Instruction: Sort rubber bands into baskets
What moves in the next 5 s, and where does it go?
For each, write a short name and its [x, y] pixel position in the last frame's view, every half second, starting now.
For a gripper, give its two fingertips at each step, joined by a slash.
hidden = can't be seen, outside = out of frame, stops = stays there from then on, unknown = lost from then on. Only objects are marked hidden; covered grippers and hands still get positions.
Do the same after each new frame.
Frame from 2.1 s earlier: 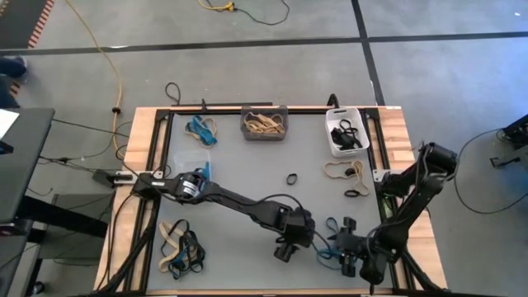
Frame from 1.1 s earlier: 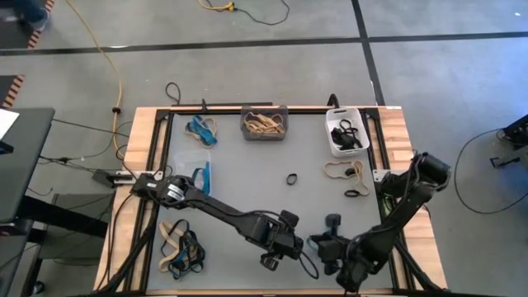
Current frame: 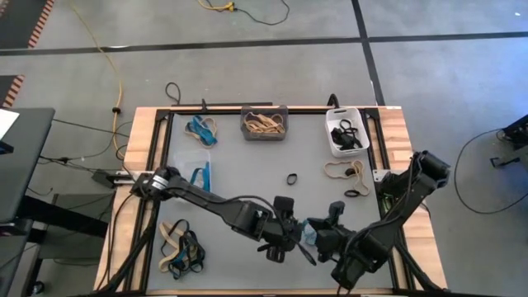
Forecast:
blue rubber band: [309, 233] [306, 234] [308, 233] hidden hidden hidden [202, 186] [198, 186] stops
robot's left gripper: [295, 220]/[293, 236] [305, 212]/[305, 228] [303, 221]/[303, 221] [274, 200]/[274, 200] [224, 182]/[224, 182] [202, 176]/[202, 176] [198, 174]/[199, 176] [190, 171]/[197, 180] [193, 156]/[200, 165] [229, 166]/[232, 177] [253, 197]/[253, 209]
robot's right gripper: [308, 218]/[309, 217] [305, 217]/[305, 216] [305, 217]/[305, 216] [304, 224]/[308, 209] [307, 232]/[311, 216] [307, 231]/[312, 216] [306, 232]/[311, 216] [307, 232]/[311, 216] [307, 232]/[311, 217] [309, 237]/[313, 222] [316, 252]/[316, 236]

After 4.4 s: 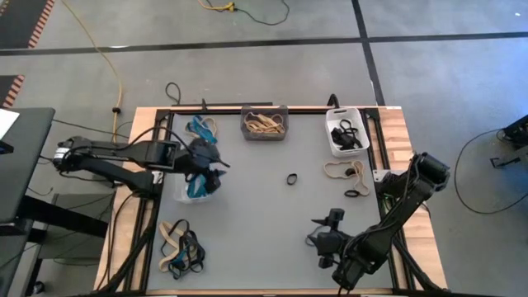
blue rubber band: [317, 237] [317, 237] [317, 237] [316, 237] [315, 236] [308, 236] [296, 237] [284, 236] [272, 233] [263, 228] [261, 228]
robot's left gripper: [222, 162]/[227, 173] [248, 191]/[249, 203] [266, 212]/[265, 224] [270, 222]/[268, 234] [273, 222]/[271, 234] [272, 216]/[269, 228] [269, 203]/[268, 216] [257, 189]/[256, 203] [255, 204]/[253, 219] [263, 215]/[259, 230] [265, 221]/[263, 229]
robot's right gripper: [308, 235]/[312, 219] [316, 250]/[316, 233] [317, 254]/[317, 238] [315, 245]/[315, 239] [313, 244]/[313, 243] [302, 244]/[302, 243] [293, 241]/[293, 240] [285, 235]/[285, 235] [274, 237]/[274, 237] [263, 231]/[263, 230] [262, 230]/[262, 229]

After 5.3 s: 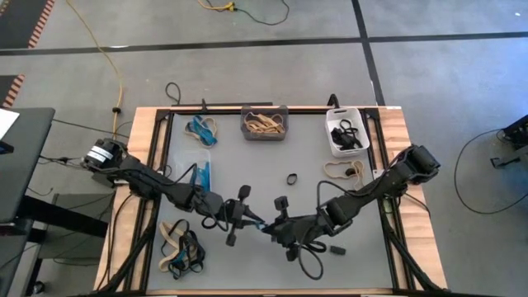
blue rubber band: [262, 227] [250, 213] [229, 188] [203, 174] [190, 167] [198, 174] [206, 179] [214, 185] [221, 192] [226, 189] hidden
robot's left gripper: [265, 222]/[265, 222] [255, 204]/[255, 204] [231, 179]/[231, 179] [204, 164]/[204, 164] [188, 159]/[188, 159] [192, 169]/[192, 170] [201, 171]/[207, 180] [217, 172]/[222, 182] [212, 173]/[220, 181] [205, 173]/[213, 182] [225, 192]/[229, 202]
robot's right gripper: [263, 230]/[263, 229] [266, 227]/[265, 223] [270, 231]/[269, 216] [278, 238]/[277, 223] [278, 239]/[277, 223] [289, 224]/[290, 209] [300, 208]/[304, 196] [294, 196]/[298, 186] [289, 189]/[292, 179] [285, 191]/[288, 181] [284, 189]/[287, 179]

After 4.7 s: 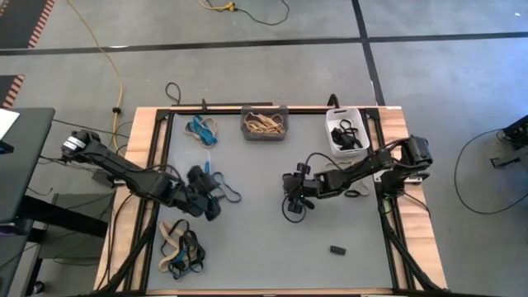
blue rubber band: [227, 187] hidden hidden hidden hidden hidden hidden hidden hidden [189, 176] [188, 177]
robot's left gripper: [221, 185]/[226, 196] [228, 191]/[232, 202] [229, 192]/[233, 202] [234, 196]/[234, 196] [221, 178]/[221, 178] [199, 174]/[199, 174] [196, 175]/[196, 175] [201, 171]/[205, 178] [203, 167]/[210, 176] [234, 184]/[239, 195] [251, 203]/[254, 215]
robot's right gripper: [284, 192]/[287, 182] [284, 188]/[287, 178] [284, 187]/[287, 177] [283, 187]/[286, 177] [283, 187]/[286, 178] [283, 187]/[286, 178] [283, 187]/[286, 178] [283, 188]/[286, 178] [283, 188]/[286, 178] [286, 181]/[288, 177] [289, 179]/[289, 179]

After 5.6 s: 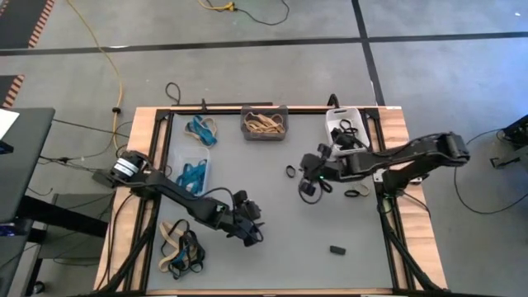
small black rubber band: [290, 171] hidden hidden hidden hidden hidden hidden hidden [345, 134] stops
tan rubber band: hidden hidden hidden [340, 170] [340, 170] [340, 170] [340, 170] hidden hidden [320, 180] [304, 191]
robot's left gripper: [261, 211]/[264, 222] [263, 214]/[265, 226] [268, 215]/[270, 227] [271, 206]/[273, 218] [273, 202]/[274, 213] [274, 202]/[274, 214] [274, 201]/[274, 212] [276, 198]/[276, 210] [276, 198]/[277, 210] [283, 192]/[284, 204] [294, 184]/[295, 197]
robot's right gripper: [300, 169]/[302, 164] [286, 172]/[295, 158] [290, 172]/[290, 172] [314, 142]/[314, 142] [344, 127]/[347, 126] [337, 132]/[348, 126] [332, 150]/[342, 142] [329, 177]/[337, 167] [329, 180]/[334, 173] [312, 184]/[312, 184] [300, 193]/[300, 193]

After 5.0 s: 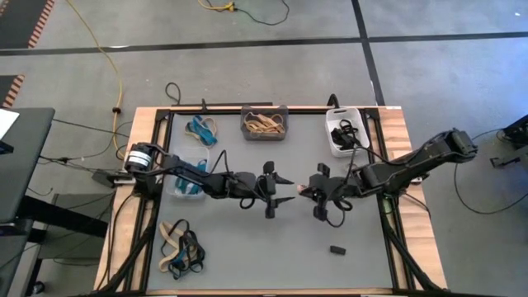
tan rubber band: [304, 191] [298, 199] [291, 181] [284, 163] [275, 140] [263, 120] stops
robot's left gripper: [294, 184]/[295, 197] [296, 185]/[297, 197] [298, 189]/[298, 189] [293, 171]/[293, 171] [280, 120]/[280, 120] [260, 95]/[260, 95] [259, 108]/[259, 108] [261, 113]/[264, 120] [271, 126]/[273, 133] [287, 167]/[285, 176] [287, 201]/[284, 210]
robot's right gripper: [300, 193]/[300, 193] [294, 197]/[294, 197] [294, 201]/[294, 199] [299, 198]/[301, 186] [301, 207]/[304, 191] [298, 214]/[300, 198] [296, 215]/[298, 199] [294, 215]/[297, 199] [300, 217]/[302, 201] [314, 217]/[318, 202] [317, 219]/[321, 203]

